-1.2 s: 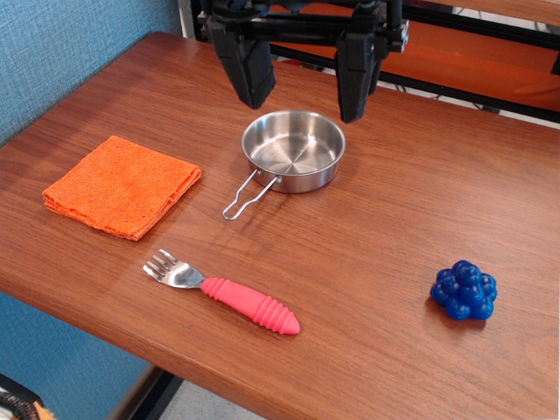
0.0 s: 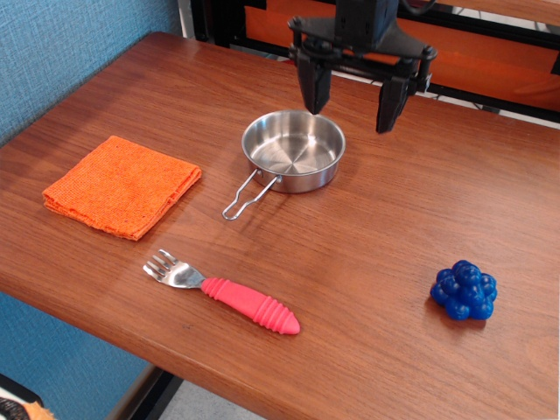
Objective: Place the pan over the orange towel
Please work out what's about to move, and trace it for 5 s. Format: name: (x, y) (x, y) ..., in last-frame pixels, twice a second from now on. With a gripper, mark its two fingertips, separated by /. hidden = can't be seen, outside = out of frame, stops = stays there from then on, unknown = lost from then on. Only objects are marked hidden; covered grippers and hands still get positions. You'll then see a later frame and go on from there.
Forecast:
small steel pan: (292, 153) (292, 153) (292, 153) (291, 151) (289, 149) (270, 134) (239, 110) (156, 123) (115, 153) (104, 172) (107, 176)
black robot gripper: (315, 114)/(383, 132) (325, 140)/(382, 159) (319, 160)/(374, 180) (321, 164)/(358, 178) (322, 167)/(342, 176) (308, 155)/(320, 161) (283, 131)/(294, 136) (205, 138)/(218, 143) (161, 168)/(177, 171) (149, 184)/(165, 187) (144, 174)/(177, 177)

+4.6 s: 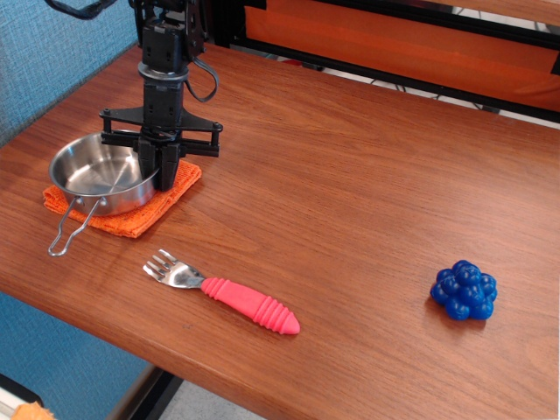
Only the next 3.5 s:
black robot gripper: (149, 186)/(165, 190) (143, 171)/(180, 174) (137, 155)/(194, 159) (147, 144)/(211, 144) (161, 140)/(226, 135) (187, 161)/(259, 159) (247, 209)/(330, 220) (320, 264)/(411, 292)

